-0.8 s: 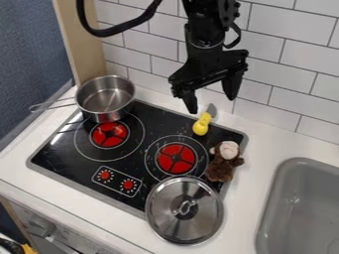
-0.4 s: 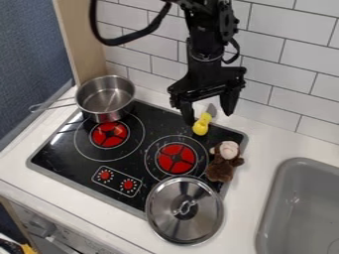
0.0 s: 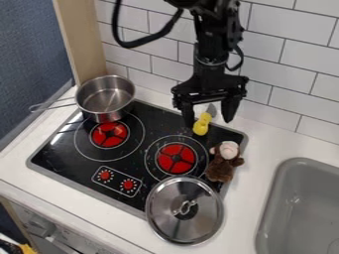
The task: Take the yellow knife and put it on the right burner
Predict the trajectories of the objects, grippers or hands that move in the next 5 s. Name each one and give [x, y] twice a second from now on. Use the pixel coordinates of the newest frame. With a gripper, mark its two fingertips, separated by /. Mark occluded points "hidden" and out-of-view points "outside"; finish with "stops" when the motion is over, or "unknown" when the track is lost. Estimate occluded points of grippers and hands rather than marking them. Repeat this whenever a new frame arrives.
yellow toy knife with gray blade: [204, 120] [212, 120] [208, 119] [214, 117] [221, 114] [255, 134] [268, 168] [254, 182] [228, 180] [195, 168] [161, 154]
brown plush monkey: [225, 161] [225, 161] [225, 161] [225, 161] [225, 161] [225, 161] [225, 161] [222, 160] [213, 159] [186, 149] [146, 142]
black robot gripper: [190, 127]/[228, 122] [194, 135]/[230, 131] [198, 136]/[218, 134] [204, 134]/[225, 130] [210, 131]/[232, 127] [245, 156]/[271, 149] [260, 193]/[287, 185] [248, 207]/[273, 199] [226, 205]/[247, 195] [195, 191]/[215, 179] [162, 177]/[181, 164]

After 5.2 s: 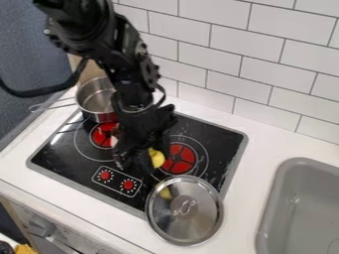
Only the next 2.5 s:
yellow toy knife with gray blade: [147, 149] [116, 149] [124, 148] [145, 148] [152, 148] [156, 149]
brown plush monkey: [130, 140] [95, 143] [86, 146] stops
black robot gripper: [149, 172]/[167, 158] [119, 171]/[137, 157] [125, 170]/[143, 156] [145, 172]/[166, 157] [143, 174]/[173, 154] [139, 169]/[173, 149]

